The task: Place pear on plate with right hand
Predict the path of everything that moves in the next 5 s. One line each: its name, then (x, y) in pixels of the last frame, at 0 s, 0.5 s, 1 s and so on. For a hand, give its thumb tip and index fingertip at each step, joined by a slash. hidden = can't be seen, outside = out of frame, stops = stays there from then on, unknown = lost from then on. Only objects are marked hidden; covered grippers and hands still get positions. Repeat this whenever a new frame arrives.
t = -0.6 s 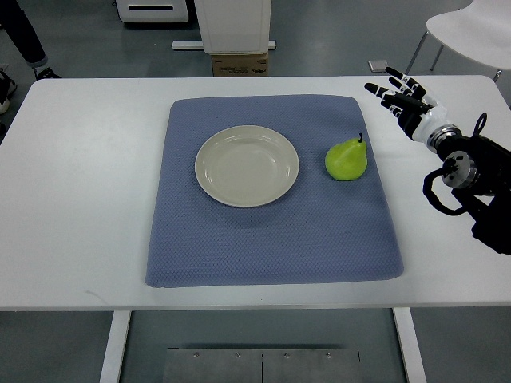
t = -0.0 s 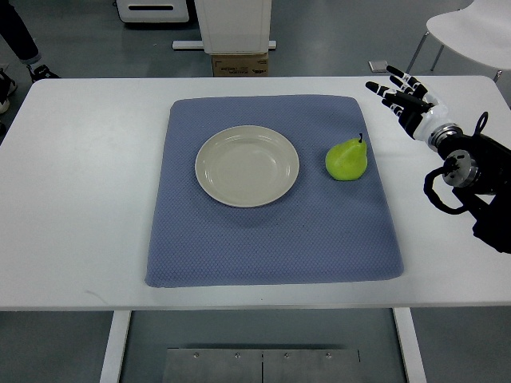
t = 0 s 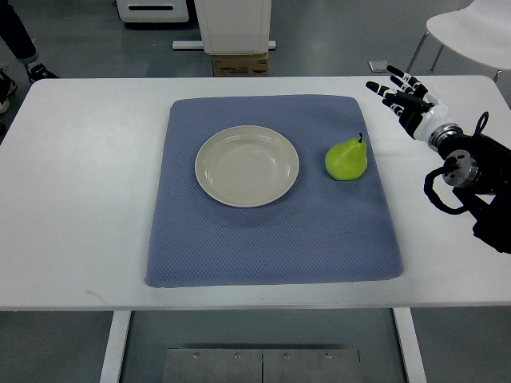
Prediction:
green pear: (347, 160) (347, 160) (347, 160) (347, 160) (347, 160) (347, 160) (347, 160) (346, 160) (346, 160) (342, 160) (356, 137)
right robot hand: (366, 84)/(387, 67) (372, 75)/(394, 55) (377, 67)/(401, 44) (351, 68)/(371, 31) (347, 120)/(353, 70) (364, 150)/(361, 99) (354, 169)/(350, 119) (338, 184)/(334, 135) (333, 186)/(329, 141) (328, 181)/(326, 144) (341, 156)/(341, 120)

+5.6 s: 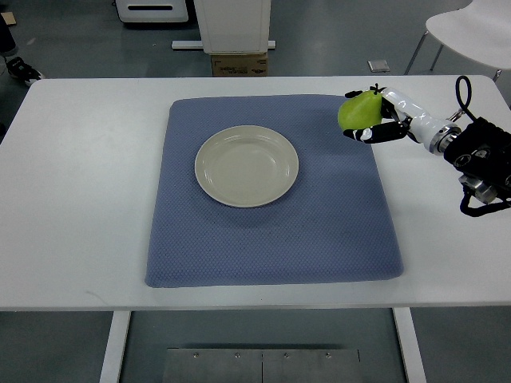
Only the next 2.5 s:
green pear: (360, 112) (279, 119) (270, 135) (266, 146) (269, 149) (269, 149)
right robot hand: (343, 132)/(345, 96) (264, 141)/(263, 102) (254, 156)/(253, 119) (248, 164)/(246, 122) (268, 140)/(271, 91) (296, 106)/(310, 59)

